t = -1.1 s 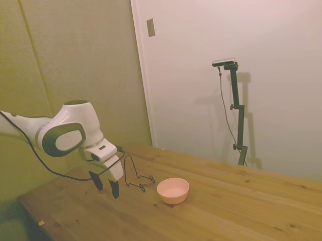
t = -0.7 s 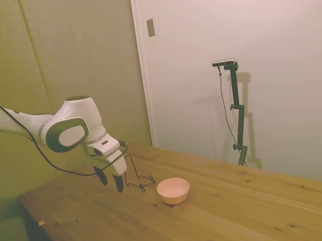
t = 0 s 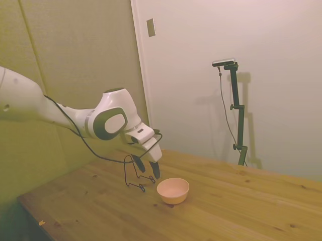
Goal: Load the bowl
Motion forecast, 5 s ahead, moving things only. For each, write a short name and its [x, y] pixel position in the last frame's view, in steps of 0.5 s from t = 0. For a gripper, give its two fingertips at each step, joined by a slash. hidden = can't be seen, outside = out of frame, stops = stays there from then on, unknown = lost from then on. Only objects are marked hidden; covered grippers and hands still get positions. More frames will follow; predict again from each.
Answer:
pink bowl: [173, 191] [173, 191] [173, 191] [174, 191] [176, 192] [179, 193] [168, 173] [147, 159] [138, 159] [137, 161] [137, 166]
robot gripper: [144, 172]/[157, 179] [150, 176]/[163, 184] [157, 181]/[169, 188] [162, 185]/[172, 191] [165, 186]/[171, 190] [169, 188]/[171, 189] [157, 167]/[159, 168] [135, 153]/[137, 154] [128, 151]/[129, 152] [127, 153]/[128, 154] [126, 157]/[128, 158]

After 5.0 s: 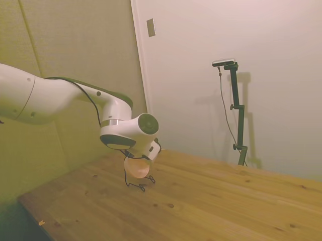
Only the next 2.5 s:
pink bowl: [137, 166] [136, 168] [136, 171] stops
robot gripper: [126, 157]/[128, 158] [126, 159]/[127, 160] [125, 161]/[127, 162] [126, 163]/[127, 164] [126, 163]/[128, 164] [124, 161]/[134, 166]

